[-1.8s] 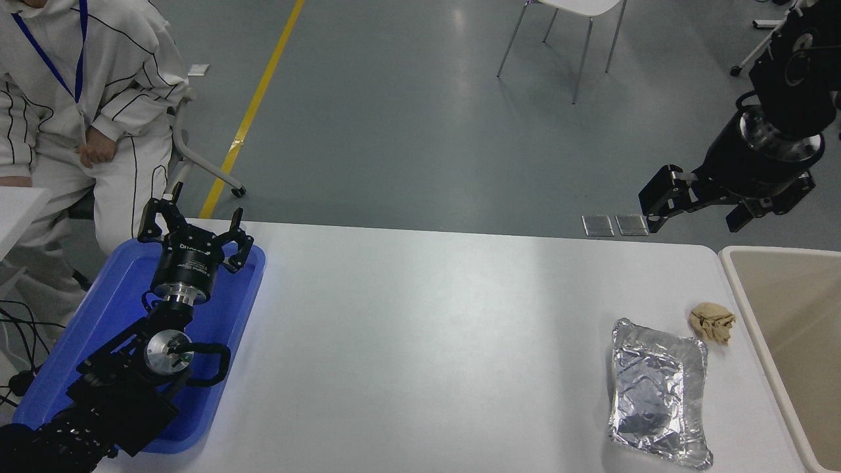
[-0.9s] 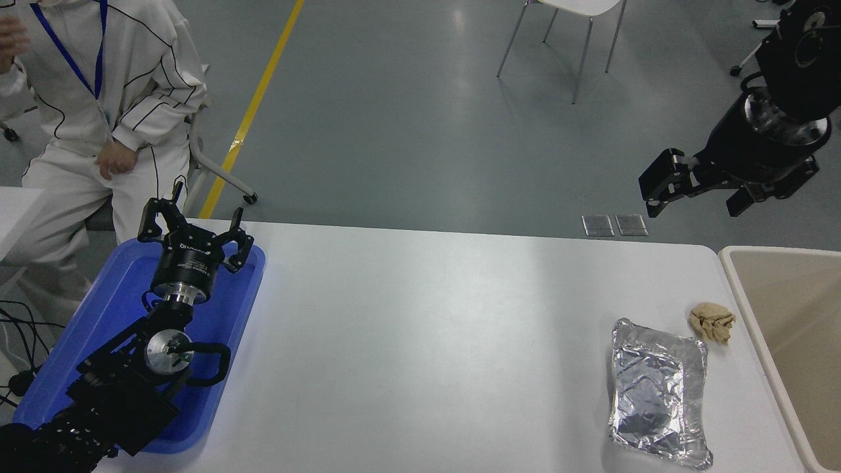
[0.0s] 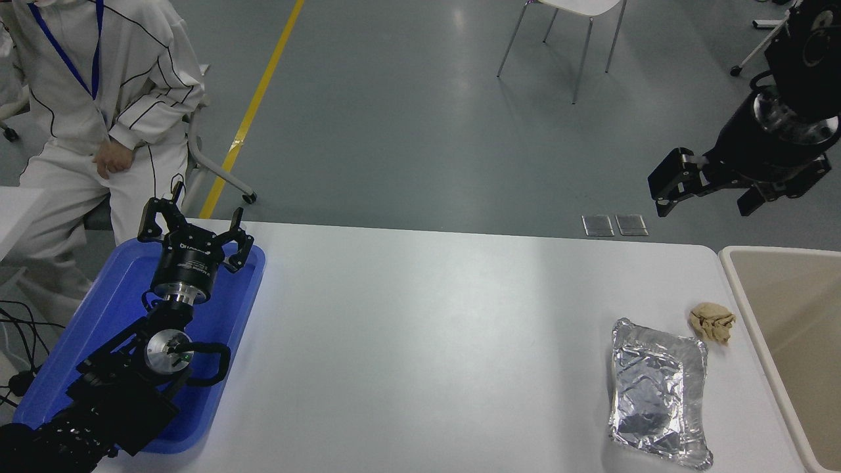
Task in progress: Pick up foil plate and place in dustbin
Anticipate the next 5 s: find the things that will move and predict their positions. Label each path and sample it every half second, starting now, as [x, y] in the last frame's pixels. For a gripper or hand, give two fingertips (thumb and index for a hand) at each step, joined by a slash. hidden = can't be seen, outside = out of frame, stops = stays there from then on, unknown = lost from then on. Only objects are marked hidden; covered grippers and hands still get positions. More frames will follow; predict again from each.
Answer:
silver foil tray: [658, 392] [658, 392] [658, 392] [658, 392] [658, 392] [658, 392] [658, 392] [653, 397] [652, 394] [658, 379] [679, 346]
human hand on the left: outside [30, 4]/[22, 0] [47, 3]/[40, 0] [53, 6]/[45, 0] [58, 9]/[49, 0] [62, 12]/[53, 0] [60, 16]/[46, 2] [41, 85]/[24, 78] [18, 123]/[13, 130] [12, 120]/[10, 133] [9, 119]/[5, 131]
human hand on the right: [95, 160]/[103, 176] [95, 160]/[103, 176] [95, 160]/[103, 176] [95, 160]/[102, 175] [94, 159]/[101, 175] [93, 159]/[101, 175] [94, 159]/[101, 175] [95, 160]/[102, 176] [95, 160]/[100, 175] [91, 160]/[96, 174] [79, 161]/[84, 174]
robot's right gripper: [665, 207]/[742, 207] [656, 244]/[729, 246] [651, 288]/[716, 294] [653, 316]/[713, 323] [658, 352]/[715, 361] [675, 381]/[732, 391] [682, 400]/[718, 407] [691, 410]/[691, 410] [688, 412]/[688, 412] [696, 399]/[696, 399] [719, 360]/[719, 360]

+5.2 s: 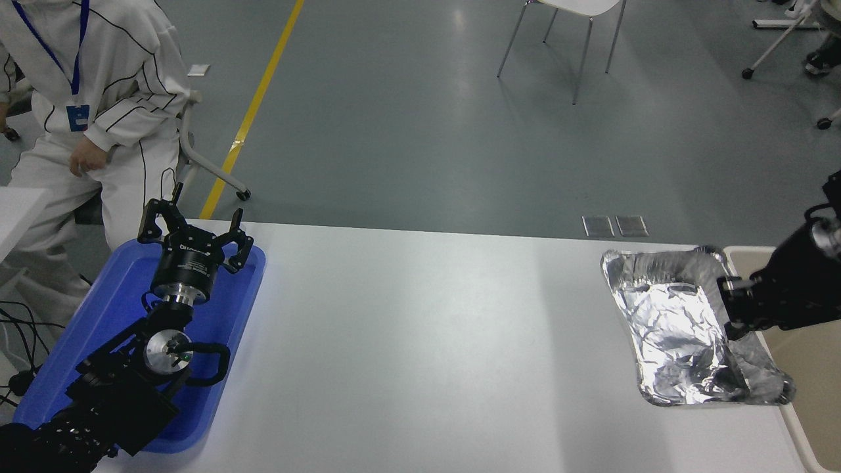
silver foil tray: [691, 327] [712, 266] [721, 256] [794, 274] [831, 282] hidden [838, 356] [828, 338] [825, 347] [828, 342] [827, 351]
human hand on the left: [5, 118]/[3, 130] [9, 123]/[4, 135] [10, 126]/[5, 139] [6, 126]/[2, 136] outside [7, 124]/[1, 134] [14, 134]/[17, 154] [16, 133]/[9, 146] [18, 131]/[13, 143] stops
robot's right gripper: [734, 338]/[734, 338] [758, 270]/[758, 270] [769, 261]/[769, 261] [840, 290]/[840, 290] outside outside outside outside outside outside outside

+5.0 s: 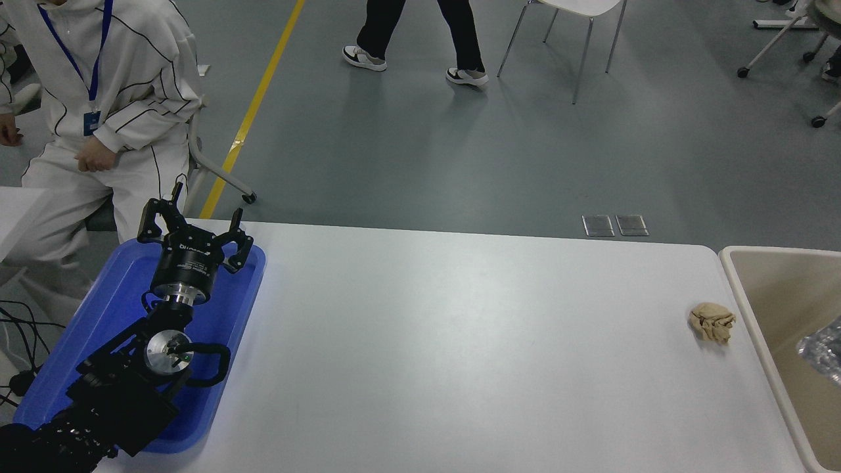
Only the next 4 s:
human hand on the left: [18, 130]/[16, 143] [20, 131]/[16, 145] [23, 166]/[17, 175] [22, 177]/[16, 188] outside outside [8, 160]/[4, 167] stops
human hand on the right: [76, 156]/[83, 169] [76, 155]/[83, 168] [81, 161]/[86, 173] [82, 162]/[87, 175] [88, 167]/[95, 179] [91, 172]/[97, 184] [89, 182]/[96, 195] stops
robot's right gripper: outside outside outside outside outside outside outside [779, 266]/outside [697, 232]/[779, 232]

